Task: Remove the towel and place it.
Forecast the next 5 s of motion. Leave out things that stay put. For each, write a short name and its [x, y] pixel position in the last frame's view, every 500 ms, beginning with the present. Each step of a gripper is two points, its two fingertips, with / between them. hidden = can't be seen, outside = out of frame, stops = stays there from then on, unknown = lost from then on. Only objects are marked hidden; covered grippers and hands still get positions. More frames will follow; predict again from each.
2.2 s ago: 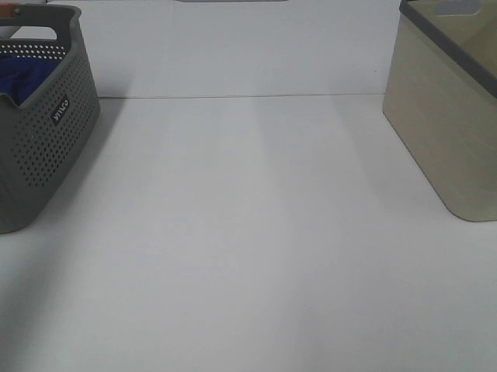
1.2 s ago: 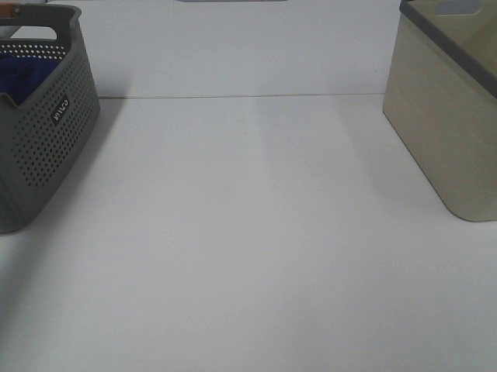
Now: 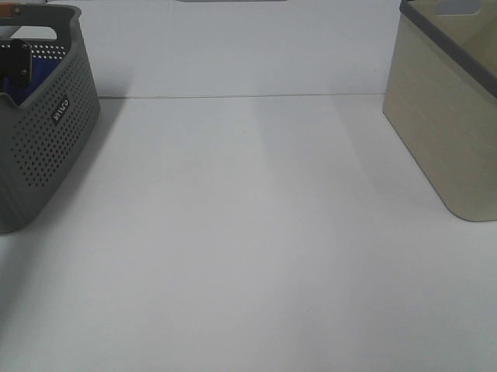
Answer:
blue towel: [23, 81] [23, 80] [23, 78] [18, 76] [18, 62] [48, 48] [109, 50] [115, 62] [125, 64] stops
right gripper: outside outside outside outside outside outside [339, 115]/[354, 80] [282, 58]/[286, 33] [231, 67]/[234, 43] [217, 91]/[224, 63] [199, 119]/[213, 89]

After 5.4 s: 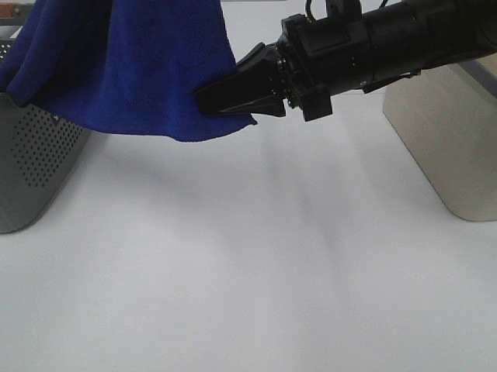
blue towel: [128, 68] [130, 62] [107, 49] [77, 34] [134, 45] [197, 58] [260, 71] [249, 63] [238, 55] [231, 51] [241, 56]
right gripper: [196, 102]/[205, 95] [217, 90]/[220, 85] outside outside outside outside outside outside outside outside outside

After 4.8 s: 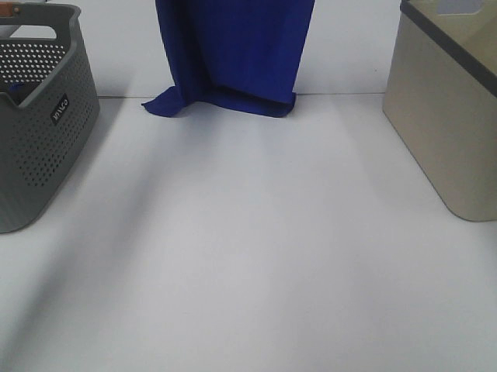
blue towel: [231, 53] [253, 60] [256, 56] [234, 64] [230, 80] [247, 86] [248, 138] [240, 190] [230, 240] [225, 269] [225, 270]

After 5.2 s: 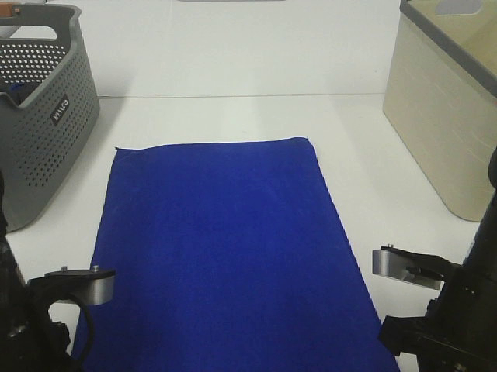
gray perforated basket: [42, 118] [42, 118] [42, 118] [42, 118] [42, 118] [42, 118] [40, 118] [29, 116] stops
left gripper: outside outside outside outside [81, 157]/[130, 161] [98, 144]/[144, 149] [113, 135]/[154, 139] [89, 138]/[130, 136] [90, 154]/[130, 150] [91, 158]/[132, 154] [93, 161]/[134, 158]
right gripper: outside outside outside outside [342, 122]/[383, 119] [318, 119]/[354, 117] [292, 127]/[323, 125] [285, 143]/[316, 143] [284, 141]/[314, 141] [287, 143]/[320, 145] [290, 144]/[325, 148]

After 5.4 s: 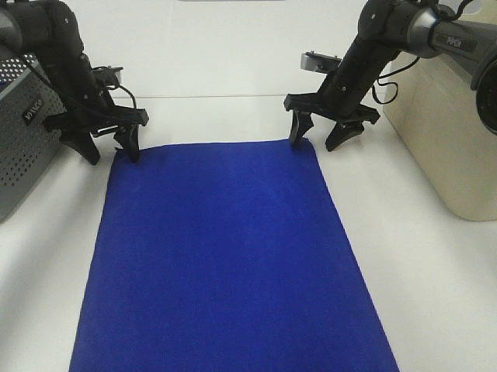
blue towel: [225, 270] [225, 270] [226, 268] [226, 268] [227, 268] [232, 252] [232, 242] [228, 236] [226, 233] [225, 239] [225, 243]
left gripper: [95, 164]/[135, 161] [110, 165]/[149, 163] [124, 163]/[169, 166] [135, 164]/[163, 167] [150, 167]/[155, 169] [162, 122]/[167, 123] [166, 97]/[171, 97] [167, 81]/[172, 82] [168, 73]/[173, 74] [171, 87]/[176, 87] [172, 95]/[178, 95]
right gripper: [293, 145]/[329, 150] [293, 145]/[329, 150] [274, 148]/[311, 149] [290, 153]/[297, 150] [291, 153]/[297, 151] [297, 114]/[302, 112] [297, 89]/[302, 87] [295, 72]/[299, 70] [292, 64]/[297, 63] [290, 82]/[295, 81] [288, 93]/[294, 92]

